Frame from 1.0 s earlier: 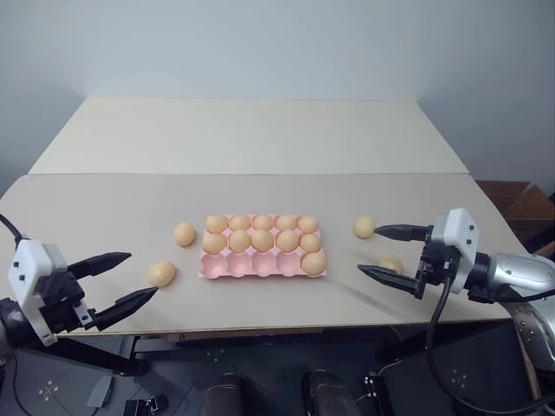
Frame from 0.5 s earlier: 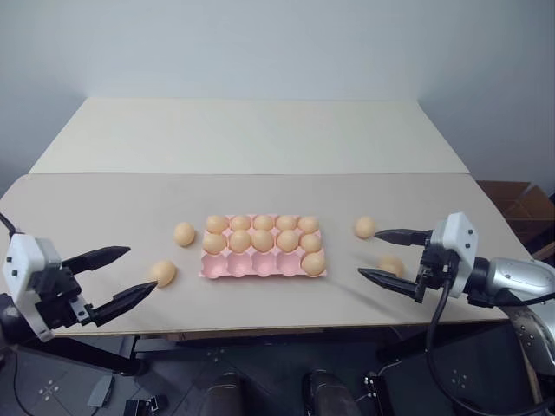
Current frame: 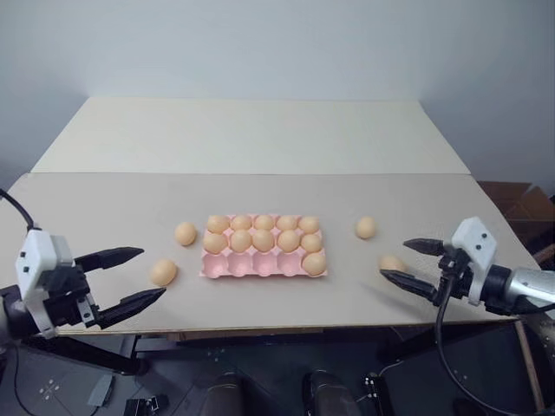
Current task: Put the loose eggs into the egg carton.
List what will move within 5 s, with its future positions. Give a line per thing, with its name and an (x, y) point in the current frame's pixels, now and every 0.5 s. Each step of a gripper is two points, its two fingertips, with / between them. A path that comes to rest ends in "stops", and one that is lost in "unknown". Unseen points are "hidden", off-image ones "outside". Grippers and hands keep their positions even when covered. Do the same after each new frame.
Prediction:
brown egg: (390, 265) (389, 260) (327, 246) (286, 262) (286, 262) (286, 262) (286, 262) (286, 262) hidden hidden (286, 262)
brown egg: (363, 227) (363, 227) hidden (363, 227) (363, 227) (363, 227) (366, 223) (336, 205) (274, 244) (260, 262) (261, 262)
left gripper: (166, 289)/(144, 250) (168, 285)/(147, 247) (170, 284)/(149, 247) (171, 284)/(150, 247) (144, 281)/(120, 249) (141, 276)/(116, 244) (148, 277)/(123, 244) (145, 280)/(120, 247) (146, 281)/(120, 247) (138, 286)/(111, 254) (124, 295)/(95, 266)
right gripper: (380, 271)/(403, 244) (376, 264)/(396, 250) (313, 253)/(333, 237) (275, 261)/(297, 249) (379, 262)/(404, 233) (383, 261)/(409, 236) (349, 228)/(368, 215) (321, 213)/(343, 200) (265, 256)/(284, 237) (280, 271)/(300, 247) (334, 275)/(349, 242)

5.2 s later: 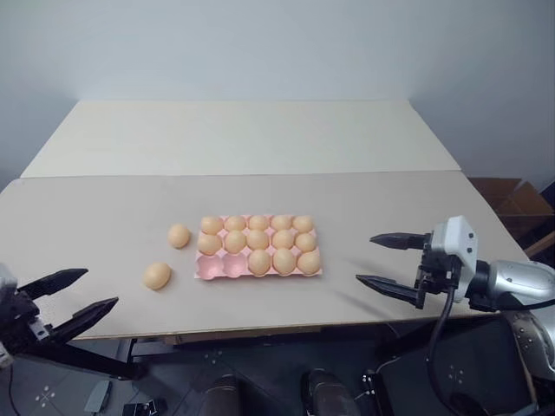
brown egg: (159, 276) (161, 271) (164, 264) (190, 251) (221, 255) (239, 257) stops
brown egg: (182, 235) (182, 235) (182, 235) (182, 235) (182, 235) (182, 235) (182, 235) (182, 235) (182, 232) (192, 240) (203, 250)
left gripper: (119, 298)/(88, 270) (150, 281)/(120, 264) (173, 266)/(150, 255) (199, 250)/(176, 237) (207, 254)/(181, 232) (192, 263)/(162, 238) (144, 279)/(108, 259) (188, 236)/(156, 228) (195, 233)/(171, 228) (175, 250)/(152, 237) (151, 270)/(127, 248)
right gripper: (356, 276)/(369, 240) (351, 271)/(365, 234) (347, 267)/(362, 229) (343, 263)/(359, 225) (340, 260)/(357, 222) (341, 262)/(358, 223) (347, 268)/(361, 229) (343, 261)/(359, 221) (342, 258)/(359, 219) (345, 259)/(362, 220) (349, 260)/(365, 221)

